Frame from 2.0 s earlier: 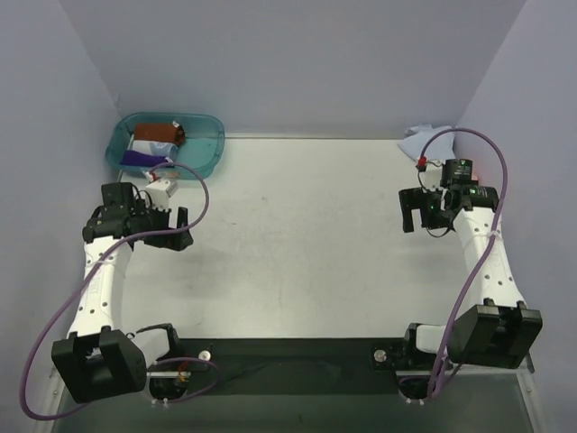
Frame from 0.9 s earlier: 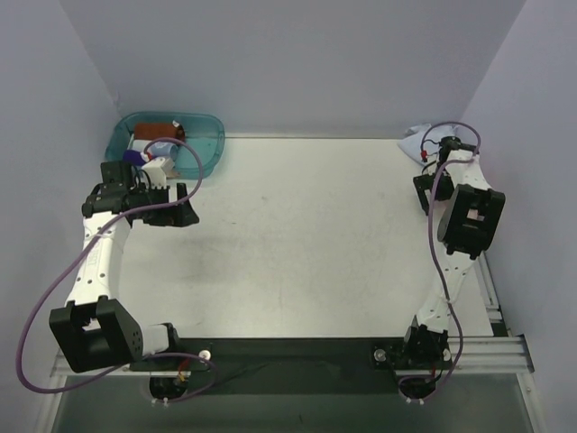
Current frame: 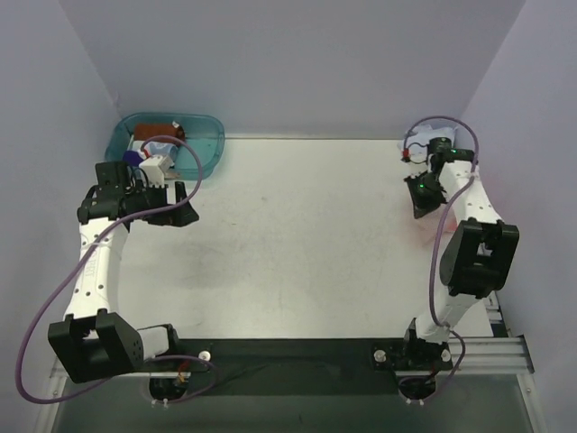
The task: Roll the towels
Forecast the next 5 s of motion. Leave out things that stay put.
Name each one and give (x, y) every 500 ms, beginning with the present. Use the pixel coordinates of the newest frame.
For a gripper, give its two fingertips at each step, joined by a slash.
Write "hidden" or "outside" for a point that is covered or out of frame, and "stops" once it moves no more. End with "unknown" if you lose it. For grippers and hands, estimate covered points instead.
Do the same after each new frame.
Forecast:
pink rabbit towel: (444, 221) (366, 243) (361, 244) (361, 244) (365, 244) (353, 252) (320, 254) (300, 256) stops
robot's left gripper: (173, 213)/(198, 216) (177, 212)/(201, 217) (264, 262)/(268, 278) (314, 256)/(316, 270) (321, 262)/(322, 274) (274, 260)/(274, 260) (230, 256)/(231, 256) (216, 249)/(231, 253) (246, 253)/(255, 271) (254, 268)/(259, 288) (268, 275)/(271, 294)
robot's right gripper: (417, 218)/(417, 218) (303, 242)/(318, 234) (396, 242)/(407, 244) (397, 268)/(404, 269) (395, 272)/(400, 274) (400, 278)/(406, 277) (396, 284)/(401, 280) (381, 261)/(393, 254) (365, 229)/(373, 229) (356, 225)/(364, 224) (360, 228)/(360, 228)

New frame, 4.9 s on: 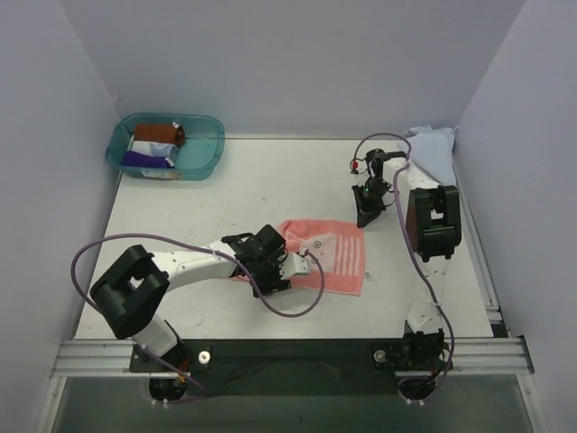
pink rabbit towel: (302, 256) (303, 258) (299, 255) (302, 253) (307, 256) (311, 259) (310, 258) (307, 255) (305, 253) (307, 255) (309, 239)
robot's left gripper: (267, 275)/(270, 294) (275, 277)/(275, 279) (262, 266)/(262, 268) (253, 261)/(255, 265) (255, 261)/(261, 269) (270, 281)/(272, 293) (265, 281)/(266, 287) (253, 267)/(253, 267) (247, 258)/(247, 258) (241, 255)/(241, 255) (232, 208)/(233, 208)
robot's right gripper: (360, 228)/(360, 228) (360, 230)/(360, 230) (371, 232)/(371, 232) (380, 229)/(380, 229) (373, 239)/(373, 239) (373, 239)/(373, 239) (373, 240)/(373, 240) (378, 237)/(378, 237) (386, 228)/(386, 228) (389, 226)/(389, 226) (398, 196)/(398, 196)

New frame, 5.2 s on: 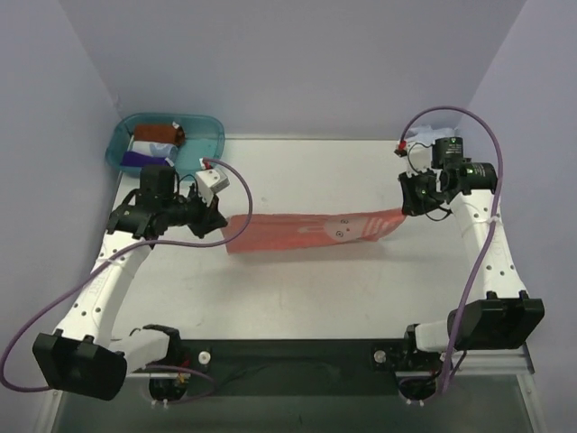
pink rabbit towel: (310, 231) (309, 246) (308, 261) (308, 257) (308, 257) (308, 257) (305, 248) (301, 253) (299, 261) (299, 258) (300, 253)
robot's left gripper: (226, 221)/(227, 222) (228, 238)/(229, 239) (234, 233)/(234, 233) (226, 221)/(234, 227) (229, 213)/(236, 219) (237, 222)/(237, 223) (236, 198)/(236, 199) (227, 217)/(227, 218) (223, 249)/(223, 250) (225, 246)/(226, 246) (223, 232)/(223, 233)
robot's right gripper: (406, 211)/(406, 211) (410, 230)/(410, 230) (383, 221)/(383, 221) (381, 218)/(381, 218) (381, 219)/(381, 219) (381, 220)/(381, 220) (379, 209)/(379, 209) (384, 222)/(384, 222) (377, 255)/(377, 255) (378, 235)/(378, 235) (383, 233)/(383, 233)

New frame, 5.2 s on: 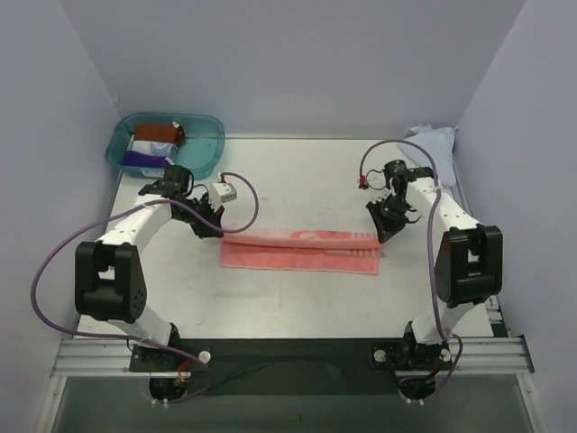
pink rabbit towel: (300, 251) (300, 251) (300, 251) (301, 253) (301, 254) (299, 256) (299, 257) (303, 249) (305, 245) (305, 245) (313, 243)
robot's left gripper: (222, 234)/(223, 235) (222, 249)/(222, 250) (221, 246)/(222, 246) (225, 264)/(225, 265) (225, 269)/(225, 270) (221, 267)/(223, 270) (223, 245)/(228, 253) (225, 249)/(232, 255) (230, 236)/(242, 247) (228, 232)/(241, 243) (226, 232)/(240, 242)
robot's right gripper: (381, 243)/(381, 243) (375, 263)/(375, 263) (378, 254)/(378, 254) (379, 256)/(379, 256) (379, 258)/(380, 258) (378, 265)/(384, 262) (369, 242)/(375, 240) (367, 248)/(374, 246) (380, 226)/(394, 225) (374, 241)/(384, 242) (379, 242)/(380, 242)

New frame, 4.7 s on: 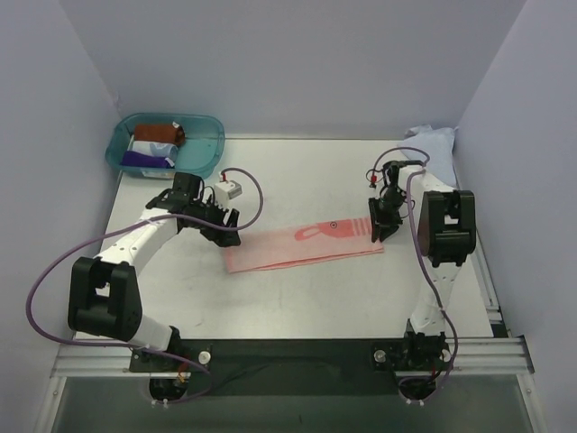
pink rabbit towel: (305, 245) (316, 242) (304, 244) (300, 245) (300, 245) (300, 245) (300, 248) (301, 250) (299, 248) stops
robot's left gripper: (227, 232)/(240, 243) (223, 229)/(241, 242) (221, 225)/(241, 234) (215, 228)/(238, 234) (216, 232)/(239, 237) (241, 242)/(252, 245) (252, 248)/(259, 251) (244, 215)/(258, 223) (255, 239)/(265, 242) (267, 208)/(279, 212) (252, 209)/(264, 229)
robot's right gripper: (374, 242)/(377, 243) (390, 234)/(391, 234) (347, 237)/(347, 237) (323, 240)/(324, 240) (315, 244)/(319, 243) (336, 215)/(340, 215) (335, 256)/(337, 256) (332, 246)/(338, 245) (339, 267)/(342, 267) (314, 271)/(322, 272) (312, 234)/(319, 234)

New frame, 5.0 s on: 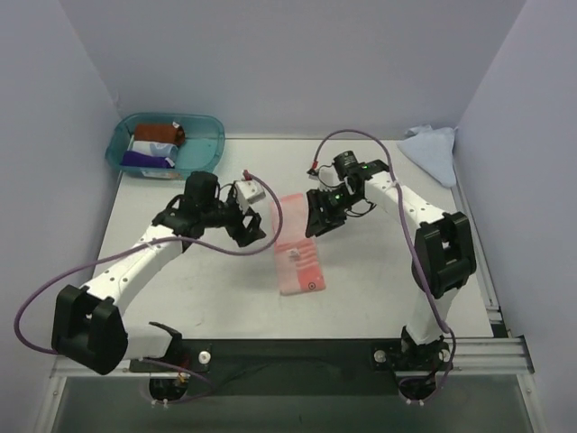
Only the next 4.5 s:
pink rabbit towel: (297, 244) (296, 244) (295, 248) (293, 252) (292, 256) (292, 253) (292, 250) stops
robot's left gripper: (254, 213)/(266, 235) (282, 275)/(279, 303) (291, 283)/(290, 291) (285, 291)/(285, 293) (284, 290)/(284, 291) (286, 270)/(286, 271) (281, 267)/(282, 267) (280, 264)/(282, 265) (266, 247)/(272, 260) (285, 265)/(282, 289)
robot's right gripper: (309, 236)/(315, 235) (305, 259)/(308, 259) (308, 259)/(308, 259) (310, 255)/(310, 255) (308, 258)/(309, 258) (313, 245)/(323, 243) (309, 256)/(317, 255) (306, 267)/(308, 268) stops

